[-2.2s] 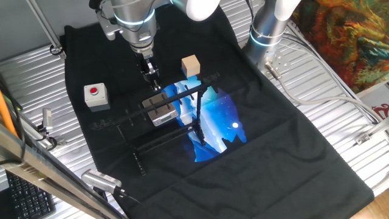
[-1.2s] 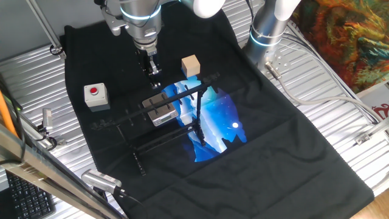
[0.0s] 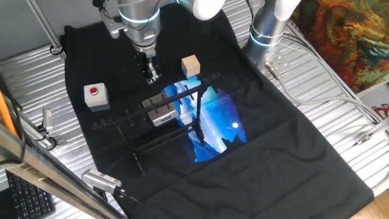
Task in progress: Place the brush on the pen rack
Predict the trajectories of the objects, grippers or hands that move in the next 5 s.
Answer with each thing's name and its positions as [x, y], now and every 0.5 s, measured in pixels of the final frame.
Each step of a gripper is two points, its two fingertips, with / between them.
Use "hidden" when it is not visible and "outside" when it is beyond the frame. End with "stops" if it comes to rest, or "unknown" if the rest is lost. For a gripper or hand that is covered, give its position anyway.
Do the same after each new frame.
gripper: [150, 82]/[150, 82] [150, 82]/[150, 82] [150, 82]/[150, 82] [150, 82]/[150, 82] [150, 82]/[150, 82] [150, 82]/[150, 82] [150, 82]/[150, 82] [150, 82]/[150, 82] [150, 82]/[150, 82] [147, 84]/[147, 84] [147, 90]/[147, 90]

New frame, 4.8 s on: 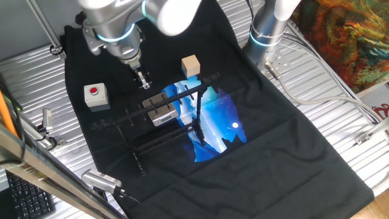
gripper: [146, 87]/[146, 87] [147, 94]/[147, 94] [147, 96]/[147, 96] [148, 99]/[148, 99] [147, 101]/[147, 101] [144, 104]/[144, 104] [143, 108]/[143, 108] [141, 110]/[141, 110] [142, 111]/[142, 111] [142, 112]/[141, 110] [144, 116]/[140, 108]

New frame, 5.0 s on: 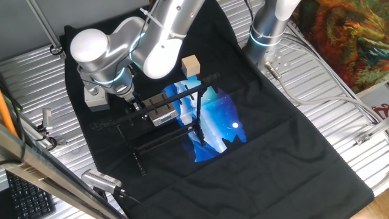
calligraphy brush: [148, 108] [148, 108] [148, 108] [148, 108] [148, 108] [148, 108] [148, 106] [149, 100] [150, 93] [155, 87] [159, 82]
gripper: [144, 116]/[140, 108] [144, 116]/[141, 109] [144, 115]/[142, 111] [143, 116]/[141, 112] [144, 116]/[142, 112] [143, 114]/[142, 113] [141, 113]/[140, 112] [139, 106]/[138, 105] [141, 100]/[140, 99] [148, 95]/[146, 94] [157, 89]/[155, 89]

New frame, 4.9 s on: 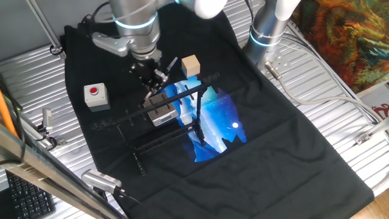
calligraphy brush: [159, 83] [163, 78] [166, 73] [166, 69] [164, 66] [162, 63] stops
gripper: [154, 91]/[153, 90] [165, 84]/[163, 84] [165, 81]/[163, 80] [165, 74]/[163, 74] [165, 70]/[163, 70] [164, 67]/[162, 67] stops

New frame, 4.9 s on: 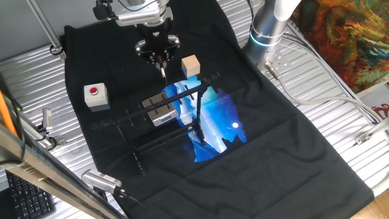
calligraphy brush: [160, 63] [161, 62] [162, 62] [159, 61] [152, 65] stops
gripper: [162, 66]/[160, 67] [163, 65]/[161, 65] [163, 65]/[161, 66] [159, 66]/[158, 66] [153, 68]/[152, 69] stops

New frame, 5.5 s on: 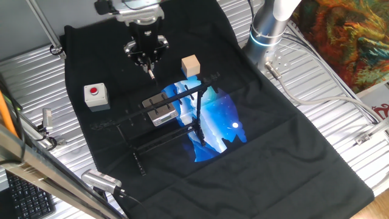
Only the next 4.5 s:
calligraphy brush: [149, 65] [150, 65] [147, 63] [144, 62] [142, 61] [142, 62] [143, 63] [144, 65] [145, 66] [146, 68]
gripper: [149, 69]/[147, 69] [148, 69]/[147, 70] [149, 67]/[147, 68] [145, 62]/[143, 63] [143, 64]/[141, 65] [142, 65]/[140, 65] [143, 67]/[141, 67] [144, 68]/[142, 69] [145, 69]/[143, 70] [146, 72]/[144, 72]

